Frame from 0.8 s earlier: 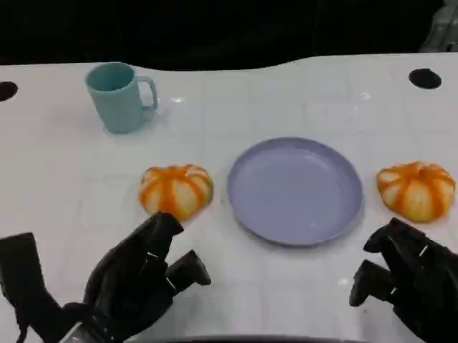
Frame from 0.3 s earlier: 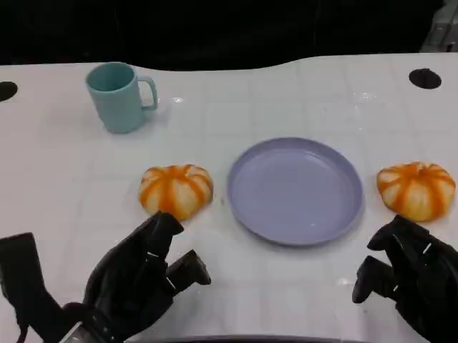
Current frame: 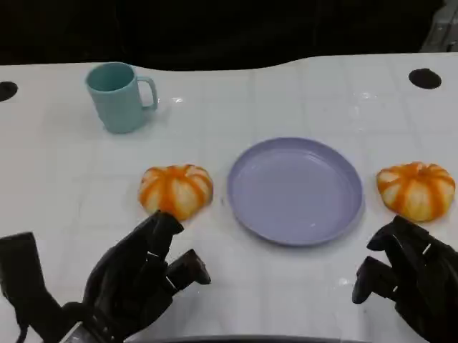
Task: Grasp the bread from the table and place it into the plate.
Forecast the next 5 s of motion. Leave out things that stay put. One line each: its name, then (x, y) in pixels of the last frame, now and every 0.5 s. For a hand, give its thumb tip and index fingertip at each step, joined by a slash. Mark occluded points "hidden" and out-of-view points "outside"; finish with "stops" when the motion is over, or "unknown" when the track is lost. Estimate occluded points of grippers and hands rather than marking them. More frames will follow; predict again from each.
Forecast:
orange striped bread: (176, 192) (176, 192) (176, 192) (176, 192) (176, 192) (176, 192) (179, 190) (183, 187) (215, 165) (253, 138) (268, 150)
hand on the left: (208, 282)/(181, 229) (208, 257)/(203, 207) (199, 241)/(213, 179) (183, 237)/(205, 157) (178, 231)/(198, 159) (177, 223)/(195, 162) (180, 218)/(194, 167) (185, 214)/(195, 173) (215, 194)/(224, 154) (250, 169)/(262, 129) (268, 178)/(281, 131)

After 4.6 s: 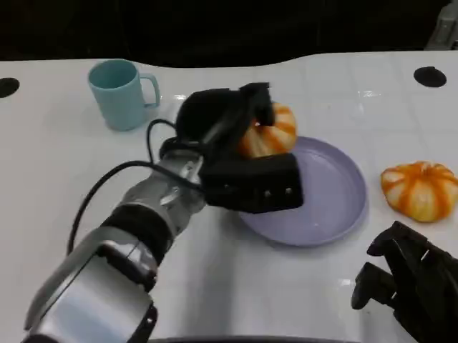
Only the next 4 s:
orange striped bread: (260, 132) (270, 155) (279, 177) (286, 195) stops
hand on the left: (258, 164)/(269, 124) (270, 182)/(284, 133) (283, 200)/(298, 143) (292, 210)/(308, 147) (284, 189)/(296, 131) (272, 179)/(279, 124) (244, 209)/(241, 153) (220, 242)/(206, 186) (215, 277)/(192, 222)

